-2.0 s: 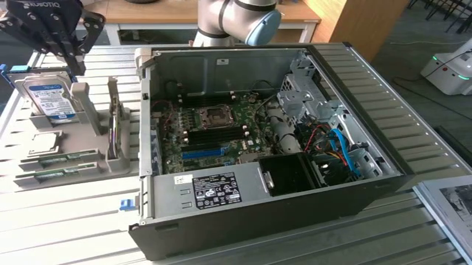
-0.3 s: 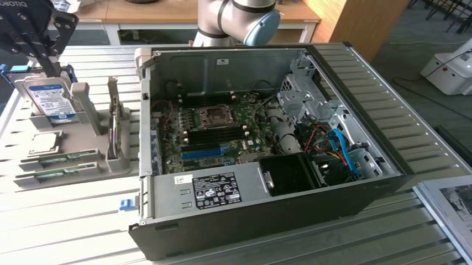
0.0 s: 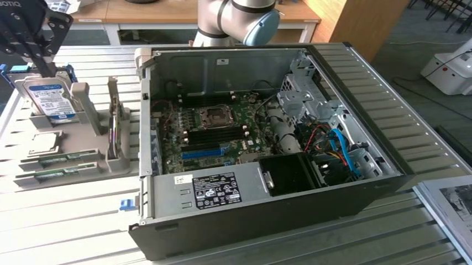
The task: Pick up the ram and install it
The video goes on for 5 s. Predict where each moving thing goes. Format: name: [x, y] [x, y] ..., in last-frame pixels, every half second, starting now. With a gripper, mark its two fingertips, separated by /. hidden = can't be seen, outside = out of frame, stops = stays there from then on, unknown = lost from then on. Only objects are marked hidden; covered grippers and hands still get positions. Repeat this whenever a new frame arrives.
black robot gripper: [47, 79]/[52, 79] [39, 80]/[44, 79] [32, 81]/[37, 80] [27, 81]/[32, 80] [23, 82]/[28, 81] [20, 82]/[25, 81] [16, 82]/[21, 82] stops

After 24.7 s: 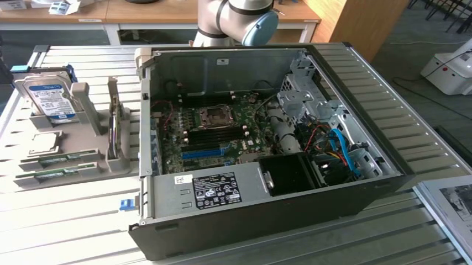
black robot gripper: [10, 83]/[11, 81] [10, 83]/[11, 81] [10, 84]/[11, 81] [10, 85]/[11, 83] [10, 86]/[11, 84] [10, 86]/[11, 84] [10, 86]/[11, 84] [10, 86]/[11, 83] [10, 87]/[13, 83] [12, 92]/[18, 82] [13, 97]/[23, 81]

